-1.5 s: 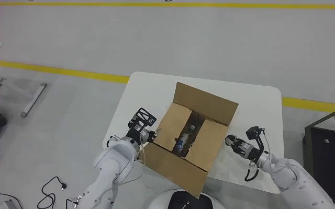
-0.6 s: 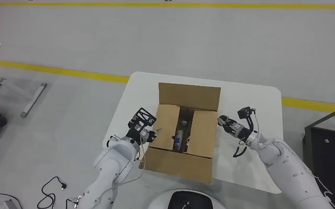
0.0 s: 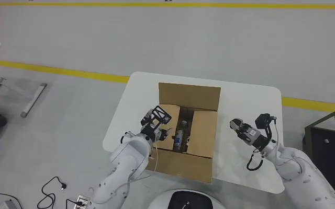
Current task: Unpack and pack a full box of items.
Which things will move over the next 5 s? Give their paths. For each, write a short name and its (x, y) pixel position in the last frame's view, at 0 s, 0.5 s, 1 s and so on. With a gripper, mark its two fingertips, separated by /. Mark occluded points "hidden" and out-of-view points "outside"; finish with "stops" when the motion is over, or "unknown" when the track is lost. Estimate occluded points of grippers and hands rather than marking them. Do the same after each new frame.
cardboard box: (184, 131) (184, 131) (184, 131) (184, 131) (184, 130) (183, 129) (186, 131) (192, 134) (195, 135) (197, 135) (198, 134)
clear plastic water bottle: (180, 136) (180, 136) (180, 136) (180, 136) (180, 135) (180, 134) (184, 134) (189, 137) (191, 138) (193, 138) (194, 137)
round metal flange: (191, 142) (191, 142) (191, 142) (191, 142) hidden hidden hidden (198, 144) (200, 145) (203, 145) (204, 144)
robot's left gripper: (148, 110)/(172, 131) (157, 109)/(178, 130) (162, 111)/(181, 133) (163, 114)/(177, 135) (160, 113)/(175, 133) (164, 118)/(167, 121) (164, 116)/(165, 116) (165, 115)/(165, 115) (160, 114)/(161, 114) stops

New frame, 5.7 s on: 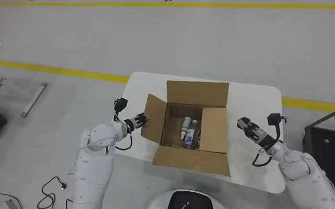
robot's left gripper: (150, 116)/(150, 116) (134, 120)/(153, 113) (125, 121)/(150, 117) (126, 122)/(152, 119) (127, 122)/(153, 119) (143, 112)/(169, 111) (173, 126)/(197, 131) (176, 128)/(199, 132) (188, 126)/(211, 129) (188, 126)/(211, 131) (192, 133)/(213, 135)
robot's right gripper: (237, 120)/(237, 120) (234, 122)/(234, 122) (233, 122)/(233, 122) (233, 122)/(233, 122) (233, 122)/(233, 122) (236, 120)/(236, 120) (239, 121)/(239, 121) (239, 121)/(239, 121) (242, 123)/(242, 123) (246, 126)/(246, 126) (242, 130)/(242, 130)

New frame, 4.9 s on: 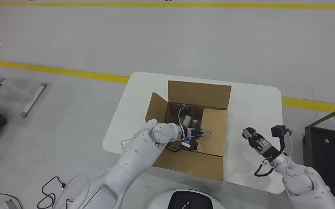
robot's left gripper: (191, 131)/(212, 133) (198, 139)/(218, 139) (204, 137)/(222, 136) (212, 135)/(229, 133) (227, 135)/(246, 137) (232, 139)/(256, 144) (229, 138)/(254, 142) (224, 122)/(247, 124) (195, 113)/(217, 117) (183, 112)/(203, 115) (168, 105)/(188, 104)
robot's right gripper: (242, 130)/(242, 130) (242, 132)/(242, 132) (230, 137)/(230, 137) (221, 138)/(221, 138) (248, 130)/(248, 130) (269, 130)/(269, 130) (273, 129)/(273, 129) (271, 123)/(274, 122) (252, 127)/(265, 118) (229, 118)/(245, 104) (222, 116)/(222, 116)

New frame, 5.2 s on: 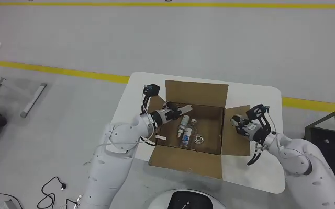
robot's left gripper: (172, 107)/(192, 107) (187, 114)/(210, 117) (188, 121)/(213, 127) (186, 129)/(210, 140) (185, 130)/(209, 141) (184, 132)/(208, 143) (181, 129)/(205, 141) stops
robot's right gripper: (230, 120)/(230, 120) (233, 126)/(233, 126) (248, 111)/(248, 110) (273, 110)/(273, 110) (275, 111)/(275, 111) stops

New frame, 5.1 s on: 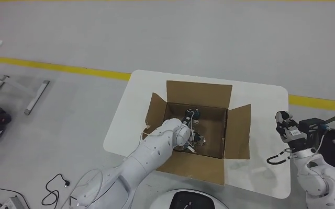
cardboard box: (195, 131) (195, 131) (195, 131) (196, 130) (196, 128) (196, 126) (196, 126) (196, 126) (196, 126) (196, 126) (203, 125)
clear plastic water bottle: (191, 136) (191, 136) (191, 136) (194, 132) (198, 128) (201, 124) (201, 124) (199, 121) (192, 115) (176, 110) (171, 110)
round metal flange: (200, 141) (200, 141) (200, 141) (202, 138) (203, 136) (204, 134) (204, 134) (204, 134) (204, 134) (204, 134) (209, 133)
robot's left gripper: (181, 129)/(205, 141) (183, 131)/(206, 143) (181, 131)/(204, 144) (183, 132)/(202, 143) (186, 132)/(200, 140) (196, 121)/(208, 127) (198, 118)/(212, 126) (194, 118)/(210, 125) (186, 111)/(202, 118) (170, 107)/(187, 113) (162, 107)/(180, 112)
robot's right gripper: (277, 112)/(277, 112) (277, 112)/(277, 112) (277, 112)/(277, 112) (277, 112)/(277, 112) (277, 112)/(277, 112) (277, 110)/(277, 110) (271, 112)/(284, 108) (266, 119)/(294, 108) (251, 127)/(273, 115) (240, 127)/(255, 122) (244, 125)/(246, 125)

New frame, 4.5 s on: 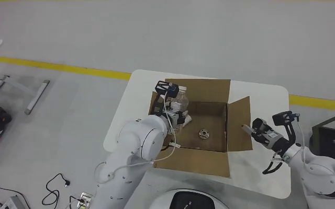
cardboard box: (196, 126) (203, 125) (210, 124) (217, 123) (219, 124) (220, 124) stops
clear plastic water bottle: (176, 110) (171, 110) (165, 111) (160, 111) (153, 120) (151, 124) (156, 127) (160, 138) (152, 138) stops
small white spray bottle: (183, 123) (188, 121) (194, 119) (199, 117) (201, 118) stops
round metal flange: (204, 134) (209, 133) (215, 132) (221, 131) (223, 132) (224, 132) stops
robot's left gripper: (170, 107)/(187, 113) (162, 107)/(180, 112) (160, 108)/(177, 112) (152, 108)/(169, 111) (137, 121)/(153, 123) (143, 127)/(158, 130) (148, 127)/(162, 131) (152, 136)/(164, 142) (142, 136)/(155, 140) stops
robot's right gripper: (240, 127)/(255, 122) (244, 125)/(246, 125) (257, 119)/(257, 119) (271, 124)/(271, 124) (275, 125)/(276, 125) (276, 126)/(276, 126) (277, 125)/(277, 126) (282, 125)/(282, 125) (281, 125)/(281, 125) stops

